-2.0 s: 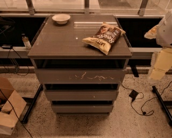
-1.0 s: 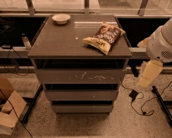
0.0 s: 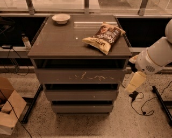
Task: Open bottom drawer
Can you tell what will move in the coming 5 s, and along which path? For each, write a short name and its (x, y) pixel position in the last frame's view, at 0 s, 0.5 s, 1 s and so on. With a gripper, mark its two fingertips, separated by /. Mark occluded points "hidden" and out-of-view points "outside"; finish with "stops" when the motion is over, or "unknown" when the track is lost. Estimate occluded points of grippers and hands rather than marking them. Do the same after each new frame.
robot gripper with yellow fingers: (126, 93)/(129, 60) (122, 96)/(126, 65) (114, 102)/(120, 72) (105, 109)/(111, 82) (98, 115)/(105, 92) (97, 117)/(105, 95) (98, 119)/(106, 98) (98, 121)/(106, 102) (97, 123)/(104, 106) (95, 123)/(102, 108) (94, 123)/(100, 110)

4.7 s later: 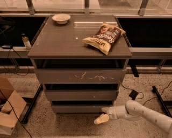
grey drawer: (82, 107) (82, 107) (82, 107) (82, 107) (82, 107) (82, 107) (82, 107) (82, 108) (82, 108) (82, 110) (82, 111)
robot gripper with yellow fingers: (95, 123)/(102, 109) (94, 123)/(100, 110) (91, 122)/(97, 109) (87, 119)/(94, 106) (86, 117)/(93, 104) (85, 114)/(93, 102) (85, 113)/(93, 101) (84, 113)/(92, 102) (84, 112)/(91, 104) (82, 118)/(88, 109) (79, 123)/(85, 114)

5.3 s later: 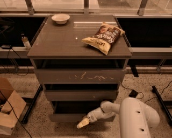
grey drawer: (82, 112) (82, 111) (82, 111) (82, 111) (82, 111) (82, 111) (82, 111) (82, 111) (82, 112) (82, 114) (82, 117)
robot gripper with yellow fingers: (78, 127)/(83, 117) (78, 128)/(84, 115) (77, 131)/(84, 116) (78, 131)/(85, 115) (80, 125)/(87, 110) (82, 120)/(89, 106) (85, 117)/(92, 106) (86, 119)/(93, 108) (86, 120)/(93, 110) (85, 124)/(92, 115) (85, 129)/(92, 119)

